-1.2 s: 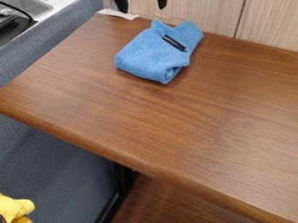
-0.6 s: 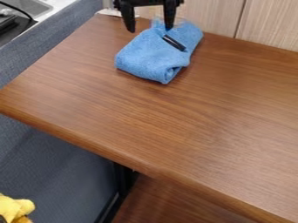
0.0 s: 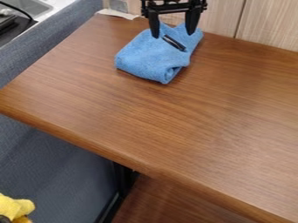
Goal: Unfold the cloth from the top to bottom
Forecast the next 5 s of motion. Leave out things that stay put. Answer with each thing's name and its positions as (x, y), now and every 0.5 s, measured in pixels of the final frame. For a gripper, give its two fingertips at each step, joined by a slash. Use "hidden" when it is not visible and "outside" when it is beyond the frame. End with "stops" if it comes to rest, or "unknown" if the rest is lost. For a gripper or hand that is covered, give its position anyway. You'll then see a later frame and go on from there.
blue cloth: (158, 52) (158, 52) (158, 52) (158, 52) (161, 51) (163, 50) (160, 49) (154, 62) (147, 72) (140, 78) (138, 78)
black robot gripper: (156, 38)/(190, 34) (169, 42)/(201, 38) (167, 49)/(197, 46) (164, 54)/(184, 51) (172, 49)/(181, 47) (173, 40)/(181, 38) (154, 33)/(162, 31) (120, 70)/(129, 68) (96, 98)/(106, 94) (83, 105)/(103, 98) (76, 99)/(111, 92)

